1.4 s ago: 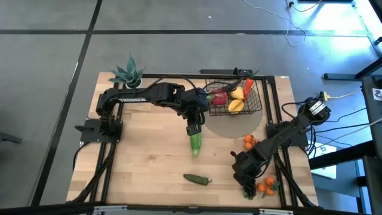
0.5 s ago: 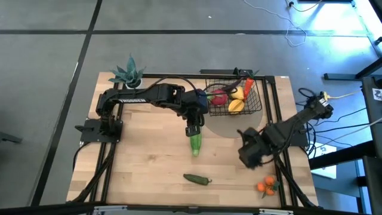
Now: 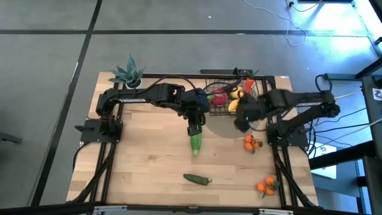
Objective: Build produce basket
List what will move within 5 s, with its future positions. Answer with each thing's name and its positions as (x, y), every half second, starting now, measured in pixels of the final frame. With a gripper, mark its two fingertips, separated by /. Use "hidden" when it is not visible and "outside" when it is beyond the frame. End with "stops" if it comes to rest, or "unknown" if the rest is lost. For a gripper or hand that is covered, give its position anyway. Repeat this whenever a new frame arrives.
orange tangerine cluster: (252, 143) (252, 143) (252, 143) (252, 143) (252, 143) (252, 143) (252, 143) (252, 143) (252, 141) (251, 134) (244, 110)
robot's left gripper: (202, 117)/(203, 121) (207, 116)/(208, 119) (210, 102)/(211, 105) (209, 95)/(211, 98) (209, 95)/(211, 98) (202, 97)/(204, 101) (201, 101)/(202, 105) stops
robot's right gripper: (245, 114)/(245, 114) (256, 84)/(256, 84) (252, 94)/(252, 94) (251, 99)/(251, 99) (247, 101)/(249, 98) (249, 108)/(252, 104) (259, 132)/(261, 129) (256, 141)/(259, 139) (255, 145)/(258, 143) (253, 142)/(254, 142) (245, 121)/(245, 121)

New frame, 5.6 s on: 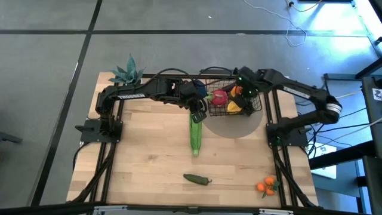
robot's left gripper: (201, 102)/(203, 105) (201, 103)/(203, 106) (199, 103)/(201, 107) (191, 112)/(194, 114) (192, 121)/(195, 122) (189, 115)/(192, 116) (190, 114)/(192, 114) (191, 114)/(194, 115) (190, 117)/(193, 117) (191, 117)/(191, 117) (190, 115)/(190, 115)

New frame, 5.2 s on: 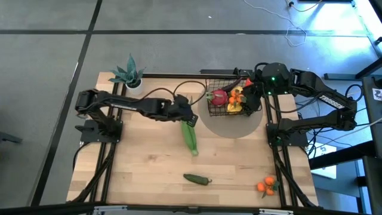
corn in green husk: (188, 128) (193, 99) (209, 86) (229, 87) (227, 93) (229, 101) stops
robot's left gripper: (190, 111)/(190, 111) (196, 93)/(196, 93) (206, 70)/(206, 70) (227, 73)/(227, 73) (234, 84)/(234, 84) (230, 94)/(230, 94) (225, 95)/(225, 95) (224, 95)/(225, 96) (221, 91)/(223, 93) (211, 100)/(212, 104) (191, 138)/(191, 141)
robot's right gripper: (241, 92)/(243, 89) (241, 92)/(243, 89) (243, 88)/(245, 85) (238, 86)/(240, 84) (235, 85)/(236, 83) (234, 85)/(236, 82) (234, 85)/(236, 82) (234, 85)/(236, 82) (242, 83)/(243, 80) (252, 117)/(251, 114) (254, 131)/(253, 127)

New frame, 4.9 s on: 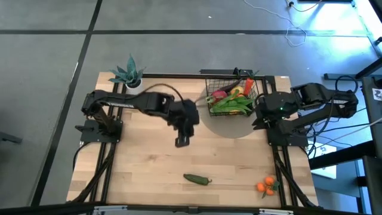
dark green pepper: (197, 179) (197, 179) (197, 179) (197, 179) (197, 179) (197, 179) (197, 179) hidden hidden hidden (209, 113)
robot's left gripper: (195, 131)/(195, 134) (187, 158)/(187, 161) (189, 167)/(188, 171) (191, 170)/(190, 174) (194, 167)/(193, 174) (194, 173)/(192, 182) (197, 174)/(194, 182) (199, 174)/(197, 183) (199, 173)/(198, 177) (203, 157)/(202, 161) (210, 112)/(211, 116)
robot's right gripper: (254, 130)/(253, 126) (255, 136)/(254, 132) (255, 137)/(253, 134) (255, 137)/(253, 134) (255, 137)/(253, 134) (254, 137)/(253, 133) (254, 137)/(253, 133) (254, 137)/(252, 133) (253, 137)/(251, 133) (253, 136)/(251, 133) (250, 136)/(248, 133)

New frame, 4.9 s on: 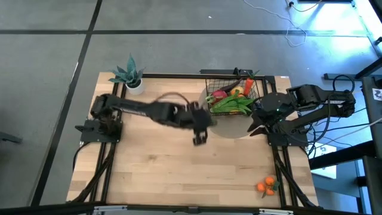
dark green pepper: (207, 122) (217, 78) (221, 73) (217, 81) stops
robot's left gripper: (208, 124)/(209, 128) (221, 79)/(222, 82) (225, 76)/(226, 78) (220, 83)/(222, 85) stops
robot's right gripper: (250, 136)/(249, 133) (245, 128)/(244, 124) (242, 113)/(242, 110) (241, 111)/(242, 107) (241, 111)/(242, 107) (241, 111)/(242, 107) (242, 111)/(242, 107) (244, 110)/(244, 106) (244, 110)/(244, 106) (245, 118)/(244, 115) (245, 118)/(244, 115)

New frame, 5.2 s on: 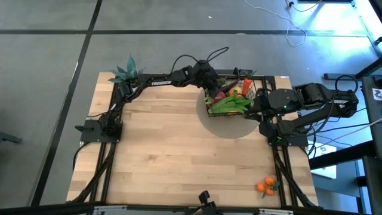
robot's left gripper: (219, 84)/(221, 87) (218, 83)/(221, 89) (220, 73)/(223, 81) (216, 90)/(217, 99) (214, 100)/(216, 110) (210, 112)/(211, 122) (204, 116)/(204, 126) stops
robot's right gripper: (245, 118)/(244, 115) (245, 118)/(244, 115) (245, 118)/(244, 115) (243, 117)/(243, 114) (243, 121)/(243, 117) (269, 143)/(269, 141) (277, 176)/(276, 173) (269, 184)/(270, 182) (268, 188)/(270, 186) stops

